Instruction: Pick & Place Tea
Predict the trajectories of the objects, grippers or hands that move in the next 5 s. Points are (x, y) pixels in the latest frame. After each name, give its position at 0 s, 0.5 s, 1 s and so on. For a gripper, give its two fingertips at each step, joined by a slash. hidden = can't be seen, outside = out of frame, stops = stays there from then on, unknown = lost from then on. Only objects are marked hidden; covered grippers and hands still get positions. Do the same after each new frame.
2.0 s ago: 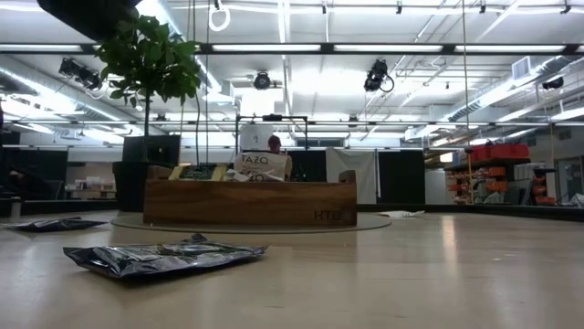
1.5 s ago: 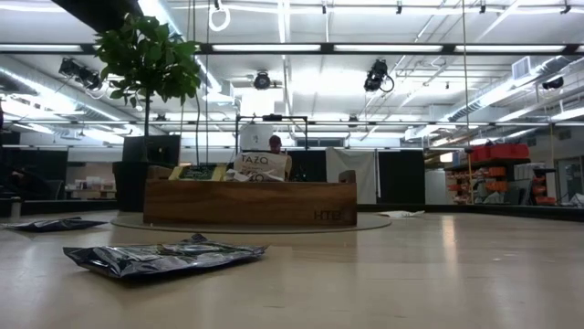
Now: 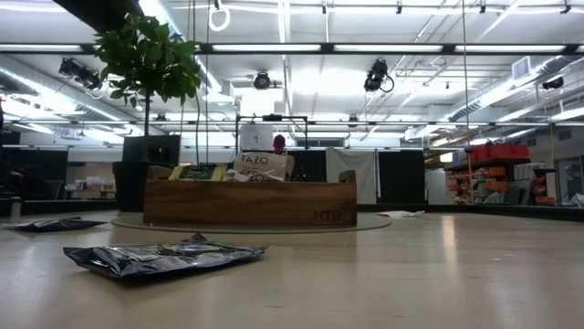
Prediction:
white and orange Tazo tea packet: hidden hidden hidden (269, 32) (276, 97) (274, 143) (264, 156) (259, 160) (260, 163) stops
robot's left gripper: outside outside outside (262, 29)/(262, 29) (265, 96)/(265, 96) (267, 140)/(267, 140) (259, 151)/(259, 151) (253, 147)/(253, 147) stops

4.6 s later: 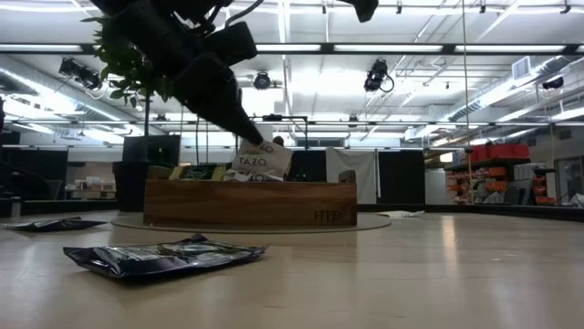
robot's left gripper: (261, 141)/(260, 141) (255, 146)/(254, 147) (262, 139)/(262, 139) (262, 139)/(262, 139) (263, 141)/(263, 141) (263, 140)/(263, 140) (251, 148)/(251, 148) (252, 145)/(252, 145) (251, 146)/(250, 148) (254, 132)/(254, 136) (244, 89)/(246, 88)
robot's right gripper: outside outside outside outside outside outside outside outside outside outside (338, 75)/(341, 79)

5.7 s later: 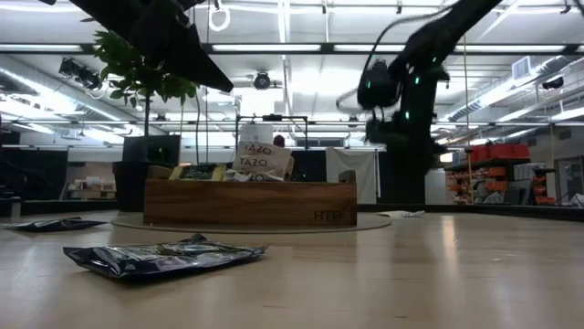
white and orange Tazo tea packet: (400, 214) (400, 214) (402, 213) (399, 200) (394, 183) (335, 69) (316, 40) (297, 10) (293, 3) (289, 8) (291, 11)
robot's left gripper: (230, 88)/(231, 87) (230, 87)/(230, 87) (230, 87)/(231, 87) (231, 86)/(232, 86) (231, 86)/(232, 86) (251, 55)/(253, 51) (265, 2)/outside (270, 6)/outside (273, 1)/outside (281, 8)/outside (282, 6)/(285, 2)
robot's right gripper: (399, 192)/(413, 191) (399, 209)/(417, 206) (410, 218)/(427, 216) (406, 221)/(414, 220) (400, 184)/(400, 184) (338, 77)/(338, 77) (309, 20)/(309, 20) (293, 9)/(293, 9) (294, 7)/(294, 7) (289, 10)/(289, 10) (290, 12)/(290, 12)

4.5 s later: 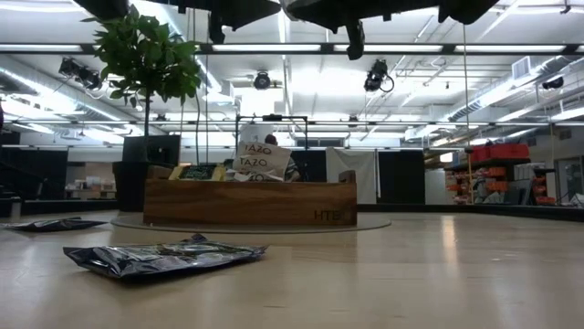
white and orange Tazo tea packet: (289, 8) (291, 11) (293, 16) (295, 27) (297, 38) (279, 46) (264, 54) (260, 58) (259, 59) (267, 66) (294, 47)
robot's left gripper: (281, 8)/outside (282, 6)/(285, 2) (283, 14)/(284, 14) (283, 20)/(283, 20) (278, 39)/(278, 39) (254, 47)/(254, 47) (242, 45)/(242, 45) (239, 48)/(239, 48) (240, 48)/(240, 48) (241, 47)/(241, 46) (234, 33)/(234, 33)
robot's right gripper: (289, 10)/(289, 10) (290, 12)/(290, 12) (290, 19)/(292, 22) (295, 12)/(305, 33) (316, 2)/(324, 22) outside (262, 15)/(264, 20) (257, 39)/(259, 43) (258, 41)/(259, 44) (261, 46)/(261, 46) (285, 60)/(285, 60)

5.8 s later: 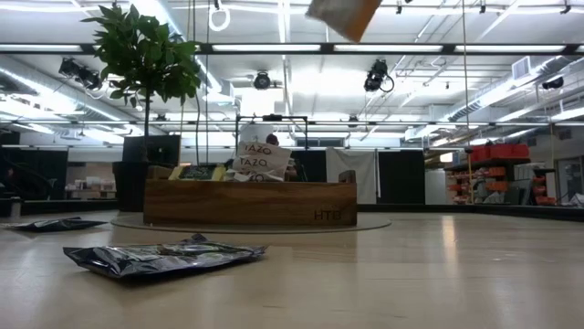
white and orange Tazo tea packet: (345, 6) hidden hidden hidden hidden hidden (284, 0) (281, 36) (271, 100) (255, 139) (251, 144)
robot's left gripper: outside outside outside outside outside outside outside (267, 5)/(267, 5) (264, 91)/(264, 91) (249, 117)/(249, 117) (239, 114)/(239, 114)

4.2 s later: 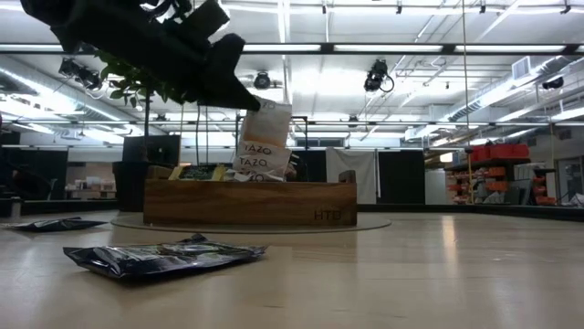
white and orange Tazo tea packet: (266, 127) (248, 146) (253, 143) (257, 144) (258, 152) (259, 164) stops
robot's left gripper: (257, 106)/(257, 106) (241, 124)/(241, 124) (242, 117)/(242, 117) (246, 123)/(246, 123) (249, 136)/(249, 136) (248, 143)/(249, 143) (247, 148)/(247, 147) (247, 149)/(252, 143) (246, 134)/(253, 124) (232, 100)/(238, 90) (223, 101)/(225, 90)
robot's right gripper: outside outside outside outside outside outside outside outside outside (332, 47)/(335, 60) (557, 121)/(543, 139)

